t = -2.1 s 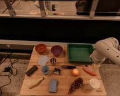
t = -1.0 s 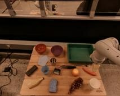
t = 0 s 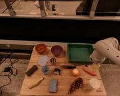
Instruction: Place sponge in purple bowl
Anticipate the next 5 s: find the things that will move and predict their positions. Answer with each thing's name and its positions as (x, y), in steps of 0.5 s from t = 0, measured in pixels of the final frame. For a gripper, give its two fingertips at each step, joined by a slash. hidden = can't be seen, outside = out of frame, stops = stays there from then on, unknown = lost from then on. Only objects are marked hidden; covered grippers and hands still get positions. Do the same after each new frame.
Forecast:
robot's right gripper: (94, 70)/(91, 56) (94, 70)/(91, 57) (93, 73)/(90, 59) (92, 80)/(88, 65) (87, 90)/(82, 74) (86, 92)/(81, 76) outside/(76, 82) outside/(65, 87) outside/(58, 88) outside/(55, 88) outside/(54, 88)

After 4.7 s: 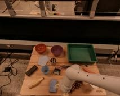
blue sponge: (53, 86) (53, 86) (53, 86) (53, 86) (53, 86) (53, 86) (53, 86) (53, 87) stops
robot's right gripper: outside/(55, 88) outside/(53, 88) outside/(47, 83) (55, 94)/(48, 81) (58, 95)/(51, 82) (58, 95)/(51, 83) (56, 93)/(52, 85) (54, 89)/(54, 88) stops

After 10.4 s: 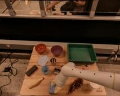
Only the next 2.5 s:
blue sponge: (52, 88) (48, 83) (46, 79) (48, 77) (47, 75) (44, 69)
robot's right gripper: (54, 89)/(53, 88) (49, 86)/(48, 85) (47, 83)/(47, 82) (49, 81)/(49, 80) (48, 80)/(48, 79) (44, 73)/(44, 72)

